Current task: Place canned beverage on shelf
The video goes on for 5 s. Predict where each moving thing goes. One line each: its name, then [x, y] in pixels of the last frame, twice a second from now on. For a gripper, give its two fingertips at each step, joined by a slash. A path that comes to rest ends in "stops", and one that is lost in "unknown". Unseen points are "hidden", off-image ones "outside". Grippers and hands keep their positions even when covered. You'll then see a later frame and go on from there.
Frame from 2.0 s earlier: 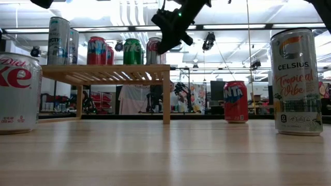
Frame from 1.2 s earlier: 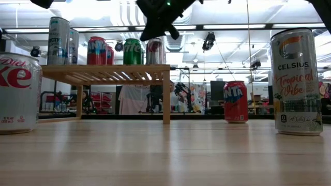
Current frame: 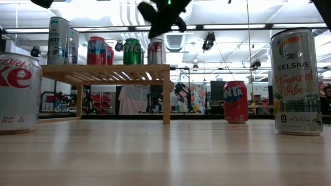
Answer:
red Fanta can: [236, 102] [236, 102] [236, 102] [236, 102] [236, 102] [236, 102] [236, 102] [236, 102] [231, 93] [209, 56] [185, 46]
robot's right gripper: [149, 38]/[149, 38] [163, 12]/[163, 13] [204, 36]/[204, 36] [232, 55]/[232, 55] [241, 70]/[243, 70] [232, 71]/[241, 72] [227, 78]/[238, 79] [225, 91]/[237, 92] [226, 98]/[235, 98] [203, 40]/[209, 47] [174, 7]/[176, 20]

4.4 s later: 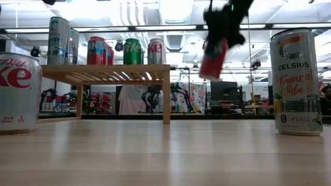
red Fanta can: [214, 58] [190, 48] [166, 38] [141, 27] [141, 28] [141, 28] hidden hidden hidden hidden hidden
robot's left gripper: outside outside [116, 2]/outside [123, 22]/[135, 24] [131, 36]/[143, 41] [132, 36]/[142, 40] [126, 29]/[137, 32] outside outside outside outside
robot's right gripper: [206, 53]/[214, 59] [182, 10]/[185, 22] [148, 21]/[156, 29] [138, 15]/[146, 23] [138, 16]/[146, 25] [138, 16]/[146, 25] outside outside outside outside outside

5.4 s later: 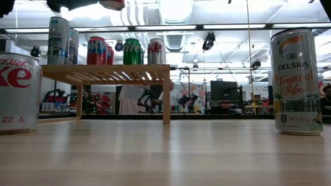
red Fanta can: [113, 0] [119, 13] [109, 42] [100, 42] [100, 44] stops
robot's left gripper: outside outside outside outside outside outside outside outside outside outside [69, 4]/outside
robot's right gripper: outside [109, 0]/[121, 10] [102, 26]/[114, 34] [91, 28]/[105, 35] [91, 35]/[104, 42] [89, 35]/[107, 44] [89, 30]/[107, 39] outside/[111, 9] [98, 15]/[111, 21] [107, 45]/[110, 45] [114, 48]/[114, 48]

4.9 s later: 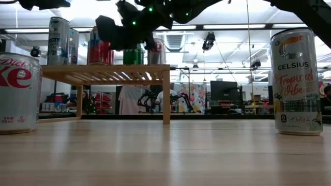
red Fanta can: [100, 45] [98, 45] [96, 45] [93, 45] stops
robot's left gripper: [69, 3]/outside [69, 2]/outside [70, 1]/outside outside [71, 2]/[73, 1] [77, 6]/[79, 4] [95, 19]/[96, 18] [101, 36]/[103, 36] [101, 44]/[103, 44] [106, 43]/[108, 43] [105, 43]/[107, 43]
robot's right gripper: [112, 47]/[112, 47] [113, 48]/[114, 48] [111, 49]/[112, 49] [106, 46]/[106, 46] [106, 41]/[106, 41] [139, 3]/[139, 3] [163, 4]/[163, 4] [175, 21]/[175, 21] [177, 31]/[177, 31] stops

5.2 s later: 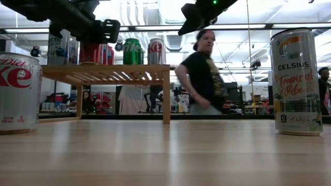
robot's left gripper: [104, 41]/[106, 42] [101, 39]/[103, 40] [101, 40]/[103, 41] [101, 43]/[103, 44] [109, 31]/[111, 31] outside [78, 31]/[79, 31] [84, 41]/[85, 40] [96, 42]/[98, 42] [97, 46]/[99, 46] [95, 46]/[97, 46]
robot's right gripper: [178, 35]/[178, 35] [179, 37]/[179, 37] [179, 37]/[179, 37] [179, 37]/[179, 37] [174, 31]/[174, 31] [157, 18]/[157, 18] stops

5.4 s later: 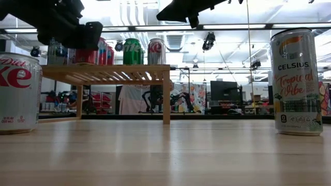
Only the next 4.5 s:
robot's left gripper: [95, 48]/[97, 48] [94, 0]/[96, 0] outside outside stops
robot's right gripper: [157, 18]/[157, 18] [154, 9]/[154, 9] [144, 1]/[144, 2] [116, 7]/[116, 7] [98, 8]/[99, 9] [97, 12]/[98, 12] [93, 15]/[94, 15] [89, 18]/[89, 18] [95, 27]/[95, 27] [95, 23]/[95, 23]

